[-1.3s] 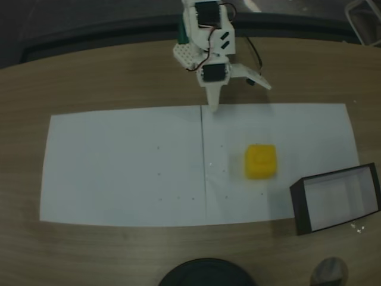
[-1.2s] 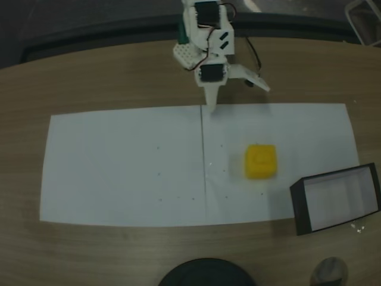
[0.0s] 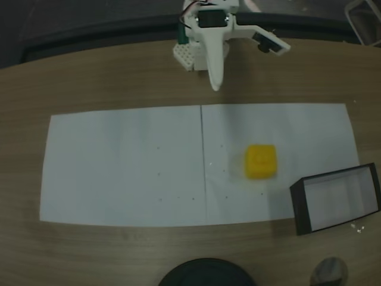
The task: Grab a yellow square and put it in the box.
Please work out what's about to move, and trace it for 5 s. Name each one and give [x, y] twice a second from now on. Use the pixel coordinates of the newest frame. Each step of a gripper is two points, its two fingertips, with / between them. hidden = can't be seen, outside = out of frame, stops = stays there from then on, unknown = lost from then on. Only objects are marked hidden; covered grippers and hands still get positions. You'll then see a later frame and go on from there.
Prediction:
yellow block: [261, 161] [261, 161] [261, 161] [273, 153] [303, 131] [333, 109] [348, 124] [354, 162] [356, 184] [355, 191] [355, 191]
white robot gripper: [216, 91]/[215, 86] [262, 125]/[245, 104] [269, 161]/[255, 134] [286, 164]/[269, 140] [316, 137]/[290, 115] [347, 111]/[312, 89] [364, 125]/[329, 105] [372, 168]/[343, 147] [355, 149]/[338, 136] [335, 113]/[327, 108] outside

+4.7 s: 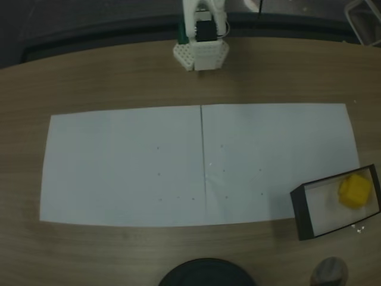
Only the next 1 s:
white robot gripper: outside [195, 87]/[195, 82] [209, 112]/[209, 107]

